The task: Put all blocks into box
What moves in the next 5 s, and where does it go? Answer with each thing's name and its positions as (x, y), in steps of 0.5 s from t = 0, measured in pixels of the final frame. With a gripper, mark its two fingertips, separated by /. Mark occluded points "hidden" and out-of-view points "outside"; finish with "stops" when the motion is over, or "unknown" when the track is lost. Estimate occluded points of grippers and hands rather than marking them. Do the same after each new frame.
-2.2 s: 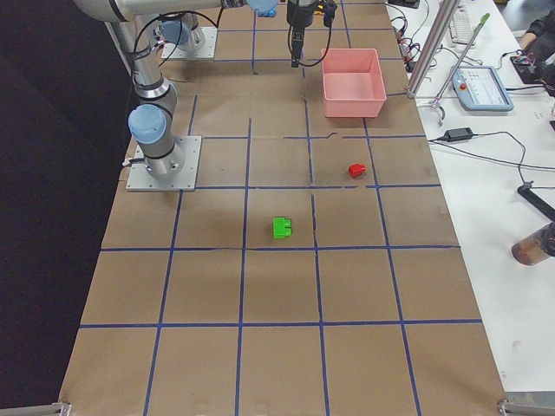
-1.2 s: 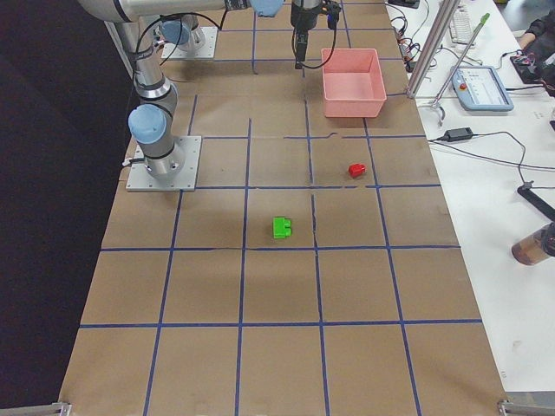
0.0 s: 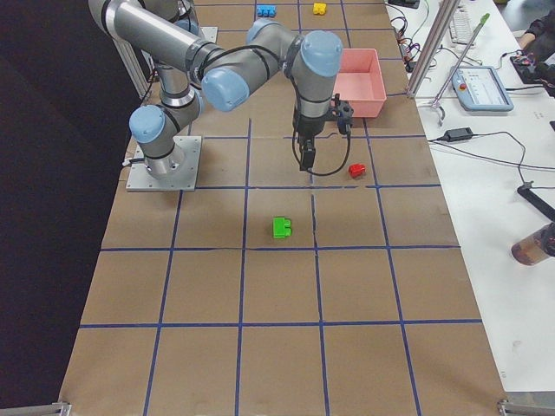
green block: (282, 227) (282, 227) (282, 227) (282, 227) (282, 227) (282, 227) (282, 228) (285, 227) (309, 217) (336, 181) (340, 148)
blue block: (266, 11) (266, 11) (266, 11) (266, 11) (266, 11) (266, 11) (266, 11) (266, 11) (267, 8) (284, 7) hidden
robot's left gripper: outside outside outside (278, 1)/(275, 9) (276, 7)/(274, 15) (274, 10)/(272, 18) (272, 12)/(270, 20) (271, 13)/(269, 20) (272, 11)/(272, 17) (289, 10)/(291, 15) (321, 16)/(326, 20)
robot's right gripper: (302, 145)/(304, 170) (295, 182)/(295, 209) (293, 204)/(292, 229) (290, 213)/(287, 236) (288, 216)/(285, 239) (285, 219)/(282, 242) (284, 221)/(282, 241) (287, 222)/(285, 239) (312, 211)/(313, 228) (337, 177)/(339, 194) (348, 136)/(349, 151)

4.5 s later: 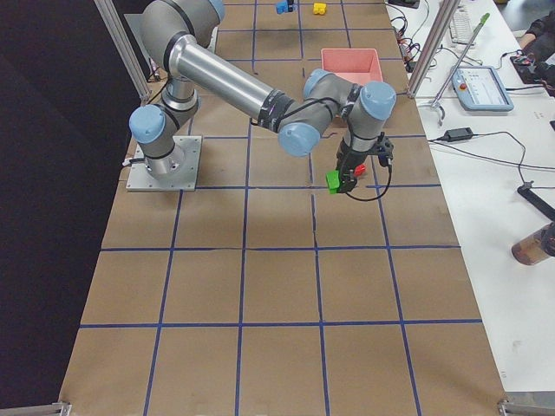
green block: (336, 181) (340, 149) (344, 116) (344, 111) (343, 108) (343, 105) (342, 84) (344, 82) (346, 89) (345, 96) hidden
blue block: (284, 7) hidden hidden hidden hidden hidden (355, 78) (355, 78) (355, 78) (355, 78) hidden
robot's left gripper: (288, 10)/(290, 15) (321, 16)/(325, 20) (352, 38)/(360, 41) (361, 48)/(370, 51) (354, 46)/(368, 51) (344, 28)/(353, 33) (333, 3)/(337, 11) outside/(319, 3) outside/(314, 6) (320, 0)/(317, 9) (318, 5)/(316, 13)
robot's right gripper: (337, 177)/(339, 195) (348, 137)/(349, 152) (346, 109)/(347, 122) (346, 107)/(346, 120) (345, 106)/(345, 119) (345, 103)/(345, 116) (345, 80)/(344, 91) (349, 75)/(347, 85) (349, 83)/(348, 96) (353, 70)/(351, 84) (354, 65)/(353, 80)

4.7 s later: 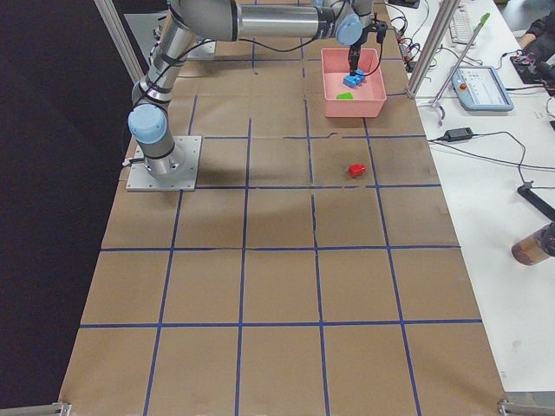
red block: (356, 170) (356, 170) (356, 170) (356, 170) (356, 170) (356, 170) (357, 170) (358, 169) (359, 168) (360, 145) (361, 113)
yellow block: hidden hidden hidden (322, 9) (332, 9) (342, 9) (350, 23) (354, 54) (358, 85) (359, 94) (359, 94)
robot's left gripper: (319, 2)/(317, 10) (318, 6)/(316, 14) (318, 10)/(316, 17) (318, 12)/(316, 18) (320, 11)/(319, 16) (334, 11)/(336, 15) (352, 21)/(358, 24) (357, 43)/(367, 45) (349, 59)/(365, 61) (349, 56)/(366, 57) (349, 35)/(362, 39)
robot's right gripper: (354, 63)/(352, 78) (357, 73)/(356, 89) (363, 107)/(368, 126) (368, 141)/(380, 159) (364, 157)/(378, 174) (358, 162)/(369, 179) (358, 162)/(367, 178) (357, 167)/(362, 176) (359, 166)/(363, 174) (366, 157)/(371, 164) (372, 125)/(375, 131)

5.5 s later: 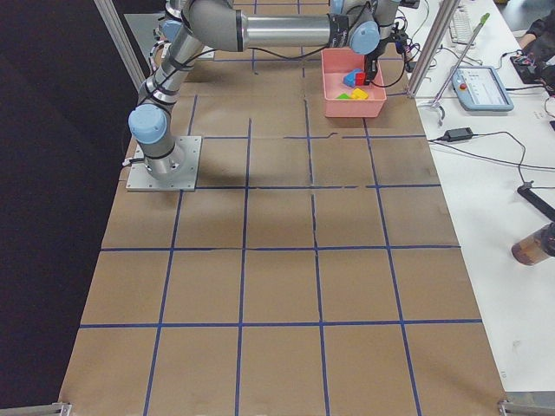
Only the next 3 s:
red block: (362, 79) (350, 74) (347, 78) (343, 82) (340, 86) stops
robot's left gripper: (332, 10)/(337, 20) outside/(324, 10) outside/(316, 2) outside outside stops
robot's right gripper: (366, 80)/(367, 87) (354, 73)/(353, 79) (350, 80)/(350, 86) (353, 69)/(353, 83) (354, 57)/(353, 73) (335, 61)/(335, 78) (307, 55)/(306, 72)

